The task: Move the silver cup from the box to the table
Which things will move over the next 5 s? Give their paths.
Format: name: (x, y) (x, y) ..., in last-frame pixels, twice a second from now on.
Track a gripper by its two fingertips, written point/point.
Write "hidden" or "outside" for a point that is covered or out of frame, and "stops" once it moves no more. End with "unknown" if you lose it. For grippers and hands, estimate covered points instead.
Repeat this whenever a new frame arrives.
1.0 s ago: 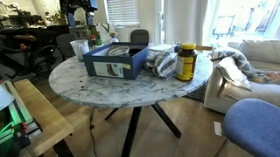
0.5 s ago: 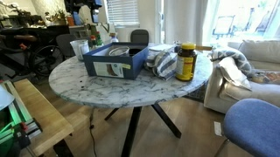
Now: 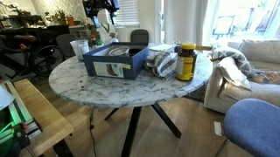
silver cup: (120, 60) (120, 60) (120, 59) (121, 59) (122, 58) (120, 54) (99, 34) (83, 34) (87, 43) (87, 45) (82, 52)
gripper: (115, 24)/(99, 28) (115, 41)/(100, 41) (117, 42)/(103, 43) (116, 52)/(106, 52) (114, 56)/(111, 56) (112, 49)/(111, 49) (89, 26)/(88, 26) (73, 23)/(72, 23) (79, 36)/(78, 36) (80, 37)/(79, 37) (73, 45)/(72, 46)

